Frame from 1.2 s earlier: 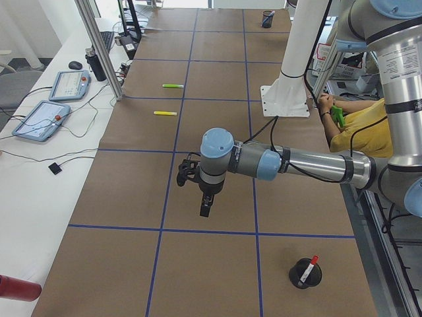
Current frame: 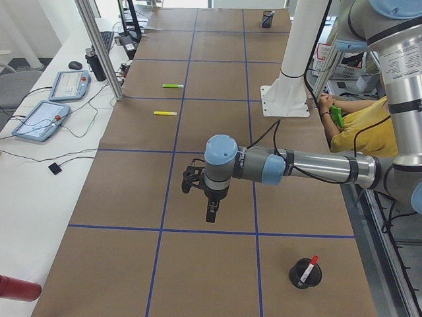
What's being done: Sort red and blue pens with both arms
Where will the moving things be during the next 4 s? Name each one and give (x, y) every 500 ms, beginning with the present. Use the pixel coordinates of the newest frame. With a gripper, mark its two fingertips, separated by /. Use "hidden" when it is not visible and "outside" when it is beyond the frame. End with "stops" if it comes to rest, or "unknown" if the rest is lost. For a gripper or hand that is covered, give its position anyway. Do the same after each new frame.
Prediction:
robot's right gripper: (218, 5)/(220, 2) (208, 12)/(208, 7) (210, 16)/(209, 10) (211, 17)/(211, 11) stops

